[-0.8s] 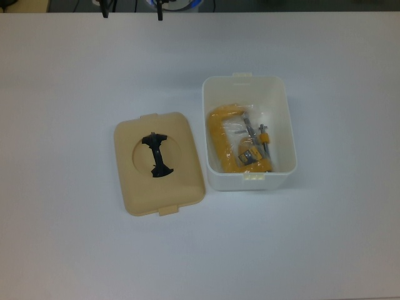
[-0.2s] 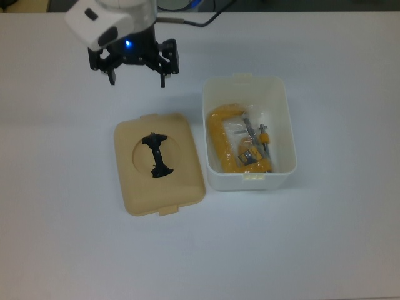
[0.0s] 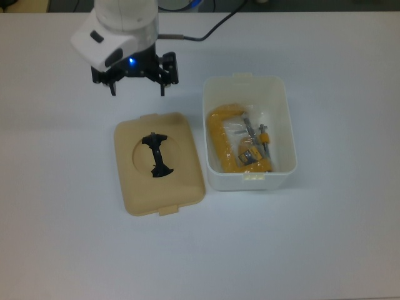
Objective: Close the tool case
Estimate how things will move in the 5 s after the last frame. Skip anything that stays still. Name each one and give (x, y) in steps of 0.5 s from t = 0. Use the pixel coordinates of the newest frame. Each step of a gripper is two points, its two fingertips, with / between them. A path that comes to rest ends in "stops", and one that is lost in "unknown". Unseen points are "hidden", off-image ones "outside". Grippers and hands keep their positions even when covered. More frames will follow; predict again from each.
tan lid with black handle: (159, 164) (159, 164) (159, 164) (159, 164) (157, 165) (145, 165) (135, 134) (182, 112) (231, 106) (253, 117) (250, 123)
gripper: (117, 93)/(162, 94) (126, 125)/(167, 123) (132, 136)/(169, 132) (142, 146)/(169, 143) (152, 147)/(157, 146) (146, 147)/(151, 146) (128, 115)/(133, 114) (163, 82)/(169, 82) (234, 79)/(240, 79) (260, 95)/(265, 96) (255, 98)/(260, 98)

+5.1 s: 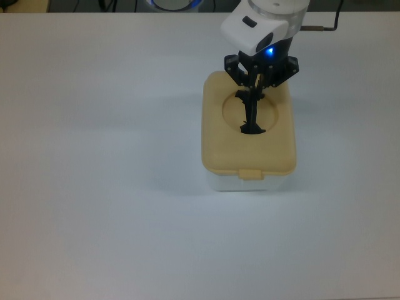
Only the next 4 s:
gripper: (253, 98)/(258, 98) (251, 99)/(256, 99) (251, 98)/(256, 99) (234, 94)/(262, 95) (193, 57)/(239, 63) (141, 15)/(190, 21) outside/(168, 1) outside/(164, 4) outside/(164, 5)

